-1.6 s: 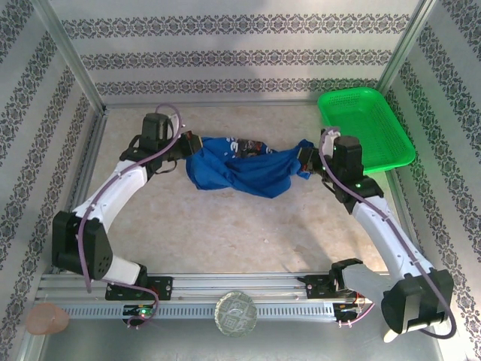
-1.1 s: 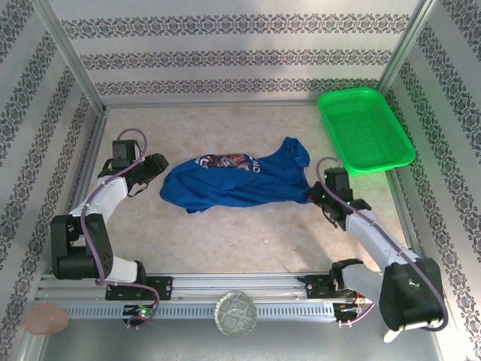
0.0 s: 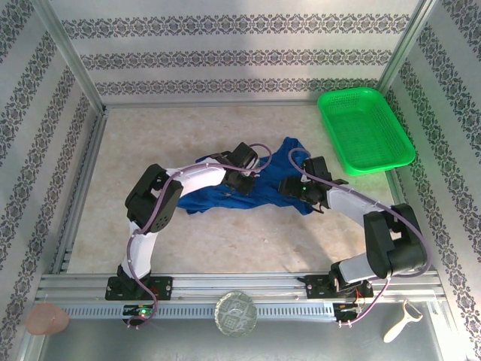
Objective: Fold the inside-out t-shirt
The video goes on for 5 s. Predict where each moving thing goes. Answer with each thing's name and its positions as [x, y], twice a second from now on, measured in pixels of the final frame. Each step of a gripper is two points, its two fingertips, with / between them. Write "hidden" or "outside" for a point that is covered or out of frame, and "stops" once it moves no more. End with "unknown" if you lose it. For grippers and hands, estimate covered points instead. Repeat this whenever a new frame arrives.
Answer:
robot's left gripper: [245, 187]/[247, 188] [254, 146]/[254, 146] [256, 149]/[256, 149] [233, 146]/[240, 147] [234, 178]/[247, 181] [252, 177]/[263, 180] [260, 151]/[260, 151] [265, 140]/[265, 140] [266, 134]/[266, 134] [254, 125]/[256, 122] [246, 143]/[252, 137]
robot's right gripper: [284, 188]/[300, 193] [288, 166]/[303, 171] [260, 170]/[274, 169] [271, 162]/[271, 162] [275, 170]/[275, 170] [276, 172]/[276, 172] [284, 166]/[292, 170] [278, 157]/[294, 154] [272, 148]/[274, 147] [270, 156]/[271, 156] [274, 158]/[274, 158]

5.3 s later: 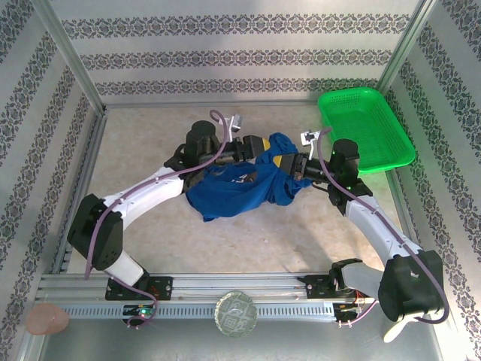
blue t-shirt: [247, 180] [247, 180] [252, 171] [251, 176] [250, 178] [250, 179] [250, 178] [254, 170] [251, 178] stops
robot's left gripper: [262, 149]/[269, 145] [271, 148]/[271, 148] [275, 115]/[275, 115] [267, 122]/[267, 122] [262, 120]/[262, 120] [261, 122]/[261, 122] [260, 121]/[260, 121] [235, 125]/[241, 118] [251, 133]/[259, 129] [266, 147]/[272, 145] [267, 138]/[267, 138]
robot's right gripper: [274, 159]/[274, 159] [275, 157]/[278, 157] [280, 160]/[289, 163] [295, 147]/[305, 146] [262, 152]/[268, 151] [261, 146]/[271, 145] [263, 139]/[263, 139] [279, 123]/[279, 123] [275, 136]/[275, 136] [276, 137]/[276, 137] [285, 157]/[295, 161]

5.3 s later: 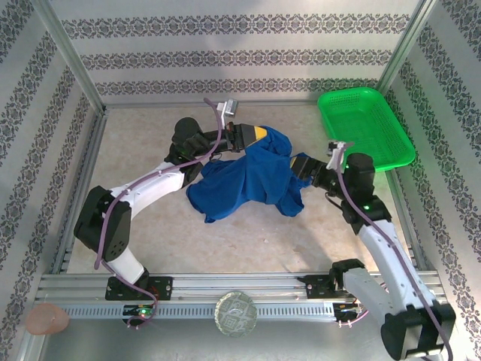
blue t-shirt: [252, 178] [251, 178] [250, 178] [249, 184] [249, 186] [250, 183] [251, 176] [249, 172] [247, 170] [247, 170] [236, 127]
robot's left gripper: [265, 132]/[265, 132] [264, 131]/[264, 131] [247, 129]/[247, 127] [236, 139]/[239, 134] [250, 147]/[258, 146] [259, 147]/[259, 147] [256, 116]/[256, 116] [257, 124]/[257, 124] [248, 117]/[248, 117] [246, 116]/[246, 116] [214, 76]/[214, 76]
robot's right gripper: [292, 160]/[304, 165] [271, 145]/[284, 145] [267, 144]/[267, 144] [267, 145]/[267, 145] [267, 148]/[267, 148] [268, 147]/[268, 147] [298, 140]/[306, 144] [276, 142]/[285, 142] [265, 152]/[276, 154] [270, 148]/[282, 149] [267, 123]/[267, 123]

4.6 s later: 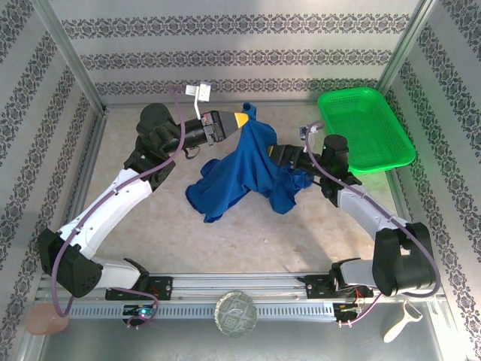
blue t-shirt: [247, 170] [233, 116] [226, 95] [248, 168] [256, 174] [256, 174] [258, 174] [259, 174] [259, 174] [256, 173] [256, 172]
robot's left gripper: [246, 116]/[246, 116] [195, 49]/[195, 49] outside [218, 68]/[223, 61] [192, 120]/[205, 114] [199, 186]/[212, 182] [210, 173]/[210, 173] [182, 150]/[190, 145] [208, 187]/[216, 183] [163, 155]/[172, 148] [168, 177]/[180, 170]
robot's right gripper: [268, 149]/[279, 150] [273, 103]/[273, 103] [293, 83]/[293, 82] [298, 101]/[299, 102] [283, 134]/[299, 140] [274, 180]/[288, 186] [283, 179]/[295, 189] [289, 178]/[300, 190] [290, 178]/[300, 190] stops

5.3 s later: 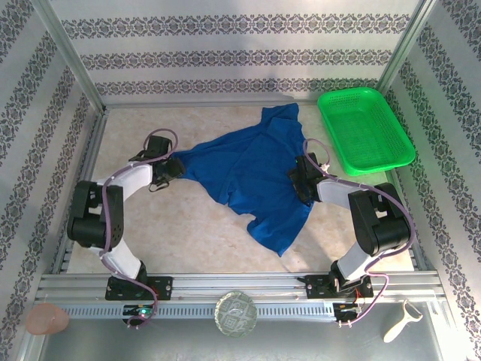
blue t-shirt: [256, 172] [255, 172] [251, 171] [246, 171] [246, 171] [247, 155] [248, 139] [247, 150] [247, 162] stops
robot's left gripper: [166, 177]/[179, 170] [176, 159]/[176, 159] [167, 129]/[167, 129] [171, 129]/[171, 129] [173, 130]/[173, 130] [151, 92]/[151, 92] [143, 81]/[143, 81] [159, 98]/[161, 92] [174, 150]/[182, 141] [190, 193]/[200, 186] [195, 198]/[204, 191]
robot's right gripper: [294, 176]/[301, 190] [292, 175]/[300, 188] [282, 177]/[298, 186] [279, 233]/[299, 235] [284, 243]/[289, 244] [333, 93]/[333, 93] [359, 63]/[359, 63] [323, 108]/[323, 108] [319, 125]/[319, 125] stops

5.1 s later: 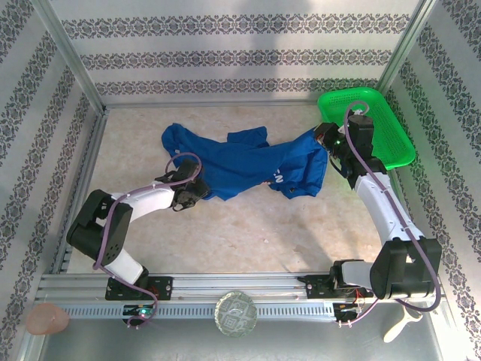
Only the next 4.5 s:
blue t-shirt: [247, 162] [247, 162] [244, 130] [240, 123] [236, 123] [236, 111] [252, 48] [252, 84] [247, 83] [242, 83]
robot's left gripper: [195, 197]/[203, 190] [197, 192]/[198, 192] [158, 106]/[158, 106] [117, 36]/[117, 36] outside [128, 35]/[128, 35] outside outside [111, 24]/[111, 24] [127, 22]/[127, 22]
robot's right gripper: [319, 128]/[319, 128] [319, 128]/[319, 128] [338, 100]/[338, 100] [395, 34]/[395, 34] [427, 4]/[427, 4] [350, 24]/[350, 24] [387, 9]/[387, 10] [410, 0]/[410, 1] [389, 15]/[389, 16] outside

